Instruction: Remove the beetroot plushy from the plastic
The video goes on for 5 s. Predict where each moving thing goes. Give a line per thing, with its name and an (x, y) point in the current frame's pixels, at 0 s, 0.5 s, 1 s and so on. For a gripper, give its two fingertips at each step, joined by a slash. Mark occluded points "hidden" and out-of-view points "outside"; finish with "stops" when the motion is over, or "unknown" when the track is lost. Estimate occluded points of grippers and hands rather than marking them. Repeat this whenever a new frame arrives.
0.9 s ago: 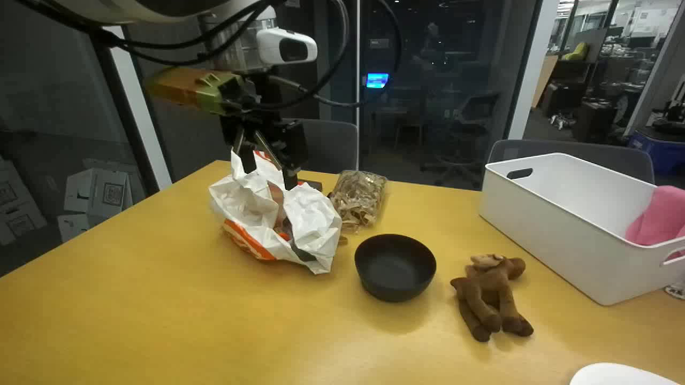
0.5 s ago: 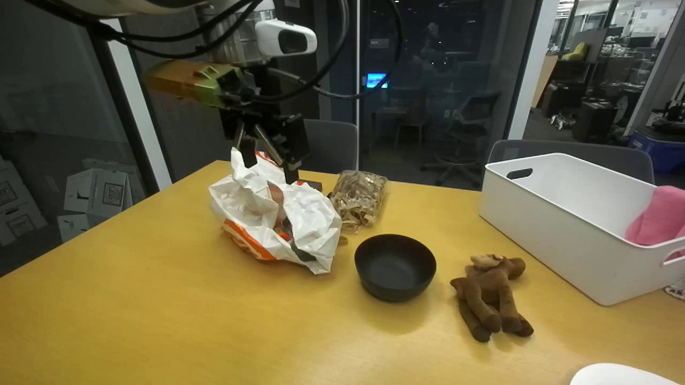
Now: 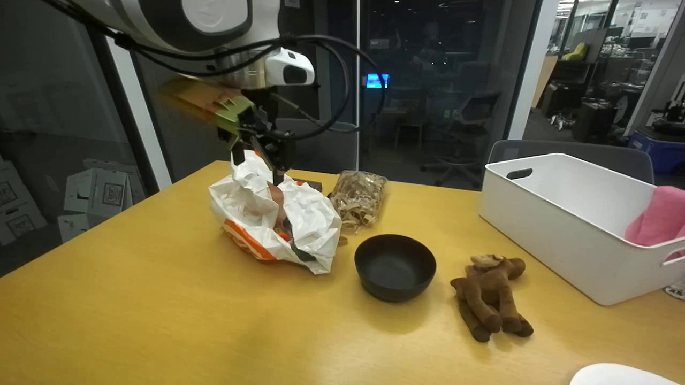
red beetroot plushy with green leaves: (292, 236) (292, 236) (292, 236) (292, 236) (294, 235) (296, 234) (297, 233) (294, 233) (294, 233) (291, 227) (276, 201)
gripper: (279, 183)/(243, 165) (281, 179)/(254, 150) (270, 194)/(252, 161) (290, 227)/(266, 201) (301, 220)/(275, 199) (317, 228)/(290, 211) (312, 229)/(286, 211) (302, 230)/(275, 213) (297, 234)/(281, 226) (294, 229)/(290, 227) (283, 198)/(279, 196)

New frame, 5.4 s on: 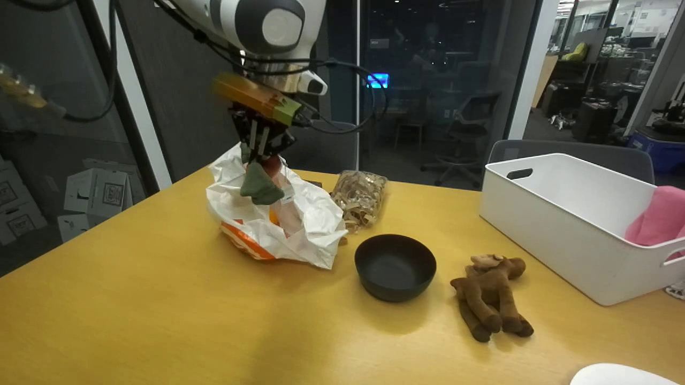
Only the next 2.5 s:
red beetroot plushy with green leaves: (264, 180) (288, 171) (316, 184) (334, 229) (316, 271) (306, 294)
gripper: (260, 168)/(255, 165) (271, 143)/(266, 141) (325, 171)/(320, 168) (331, 215)/(326, 212) (321, 232)/(307, 222) (306, 196)/(275, 177)

